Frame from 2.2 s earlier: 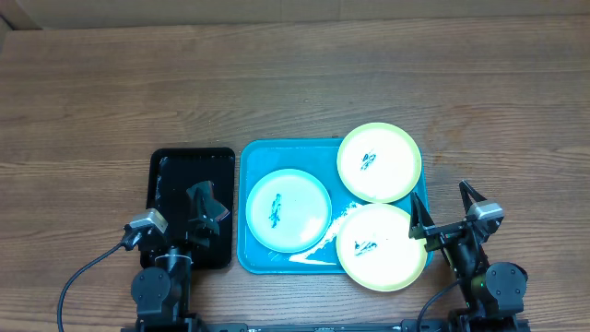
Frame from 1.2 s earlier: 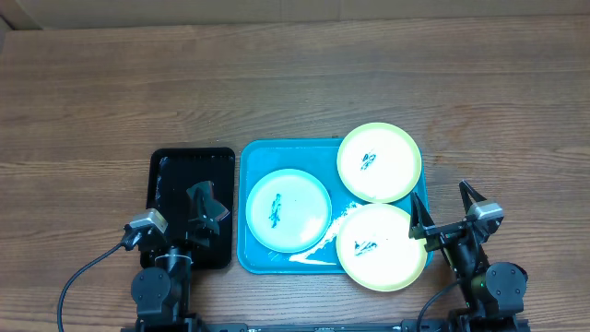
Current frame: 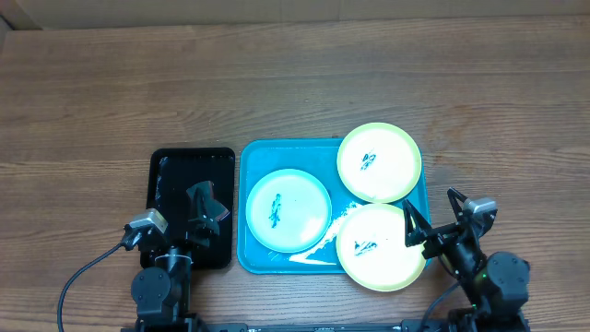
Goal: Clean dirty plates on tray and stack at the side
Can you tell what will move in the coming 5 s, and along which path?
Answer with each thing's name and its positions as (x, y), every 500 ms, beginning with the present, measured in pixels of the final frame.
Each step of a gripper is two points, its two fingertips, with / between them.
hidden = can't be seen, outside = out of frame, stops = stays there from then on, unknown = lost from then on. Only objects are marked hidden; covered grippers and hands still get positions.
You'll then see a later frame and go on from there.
robot's left gripper: (155, 202)/(197, 190) (155, 202)/(197, 190) (155, 202)/(197, 190) (158, 199)/(200, 190) (156, 186)/(203, 178) (164, 139)/(210, 127) (178, 137)/(220, 127) (180, 148)/(223, 135) stops
robot's right gripper: (403, 202)/(446, 191) (394, 173)/(434, 163) (381, 172)/(420, 186) (372, 181)/(413, 191) (372, 181)/(412, 186) (351, 210)/(392, 201) (313, 193)/(352, 180) (311, 203)/(345, 194) (310, 203)/(337, 201) (314, 212)/(330, 214) (322, 212)/(323, 212)

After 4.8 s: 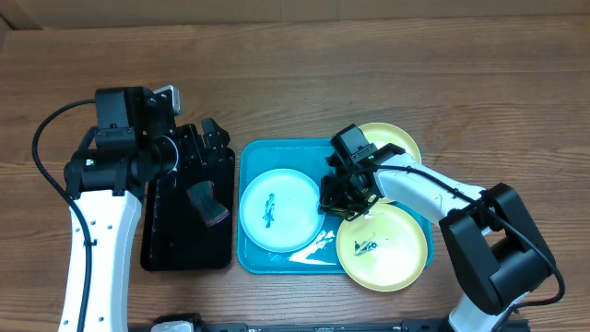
dark green and pink sponge: (207, 203) (207, 203) (207, 203) (207, 203) (207, 203) (207, 203) (208, 203) (209, 202) (212, 191) (188, 182) (186, 182)
robot's left gripper: (183, 151)/(225, 137) (185, 157)/(219, 146) (190, 193)/(211, 179) (201, 212)/(222, 195) (188, 210)/(207, 196) (198, 212)/(211, 201) (202, 205)/(210, 200) (208, 201)/(208, 201) (210, 188)/(210, 188) (182, 177)/(182, 177) (177, 177)/(177, 177)

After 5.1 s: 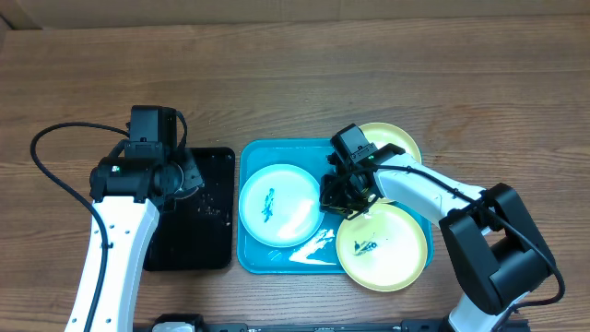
light blue plate: (281, 206) (281, 206) (282, 206) (283, 206) (286, 205) (289, 206) (285, 209) (290, 210) (289, 208) (288, 207) (294, 201)
dark green and pink sponge: (185, 183) (185, 182) (252, 163) (268, 189) (271, 200) (282, 203) (266, 209) (277, 212) (271, 214) (265, 217) (269, 204)
robot's left gripper: (176, 177)/(176, 177) (180, 177)/(180, 177) (251, 167)/(251, 167) (264, 193)/(264, 193) (267, 195)/(267, 195) (298, 200)/(298, 200) (260, 207)/(260, 207) (285, 213)/(286, 213) (303, 224)/(303, 224) (258, 213)/(259, 213) (258, 201)/(258, 201)

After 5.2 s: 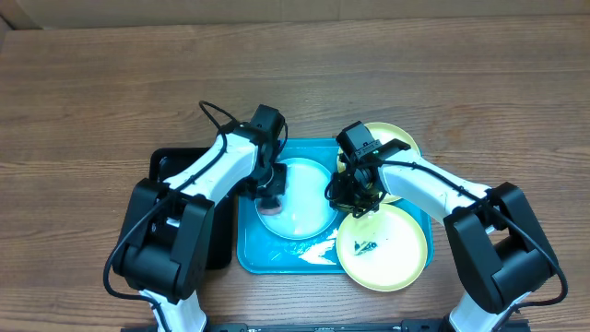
light blue plate: (297, 198) (296, 199) (295, 201) (295, 201) (295, 201) (295, 201) (296, 203) (297, 205) (297, 206) (306, 187) (317, 162)
dark green and pink sponge: (270, 199) (282, 208) (293, 217) (288, 206) (259, 180) (206, 182) (206, 198) (209, 203) (206, 202) stops
robot's left gripper: (272, 195)/(272, 195) (301, 197)/(301, 197) (309, 214)/(309, 214) (283, 210)/(283, 211) (265, 170)/(265, 170) (200, 180)/(200, 179) (201, 198)/(201, 198) (194, 196)/(203, 193) (185, 200)/(217, 188) (180, 195)/(222, 179) (180, 194)/(222, 178)
robot's right gripper: (337, 209)/(337, 209) (337, 209)/(337, 209) (337, 209)/(337, 209) (336, 210)/(336, 210) (336, 210)/(336, 210) (336, 210)/(336, 211) (337, 212)/(337, 212) (337, 213)/(338, 213) (337, 212)/(338, 212) (337, 186)/(337, 186) (359, 156)/(359, 156)

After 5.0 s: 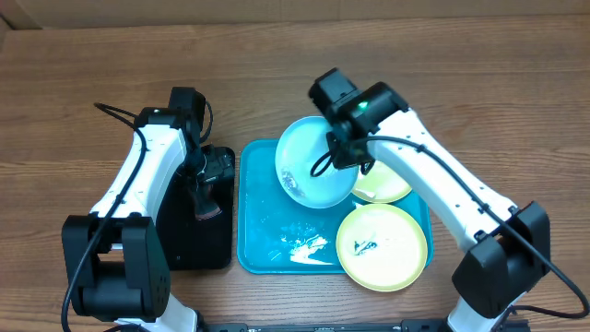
light blue plate: (317, 162) (321, 170) hidden (300, 189) (308, 184) (316, 180) (314, 183) (296, 170) (351, 119) (478, 102) (524, 129)
robot's left gripper: (180, 194)/(222, 178) (180, 194)/(222, 178) (167, 195)/(208, 177) stops
robot's right gripper: (359, 156)/(359, 156) (359, 158)/(360, 158) (356, 160)/(356, 160) (339, 164)/(339, 163) (336, 161)/(336, 161) (360, 156)/(360, 156) (350, 163)/(350, 163) (327, 171)/(327, 171) (387, 128)/(387, 128) (530, 130)/(530, 131) (549, 168)/(549, 168)

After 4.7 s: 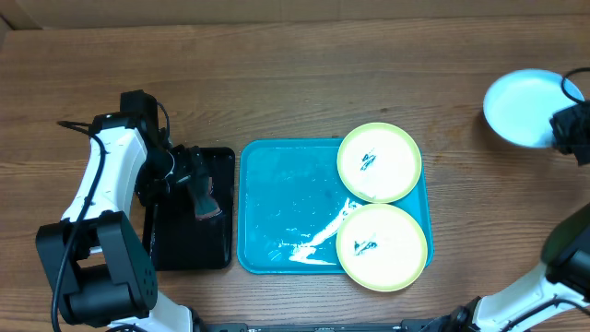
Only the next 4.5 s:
light blue plate: (533, 108) (520, 138) stops
yellow plate: (382, 247) (382, 247) (382, 247) (382, 247) (382, 247) (382, 247) (382, 247) (382, 247) (379, 247) (372, 237)
robot's right gripper: (557, 148)/(557, 148) (545, 172)/(549, 179) (538, 164)/(549, 177) (469, 127)/(489, 136) (429, 165)/(451, 168) (408, 216)/(429, 224) (403, 239)/(422, 252) (416, 244)/(435, 255) (410, 247)/(424, 255) (409, 259)/(409, 259)

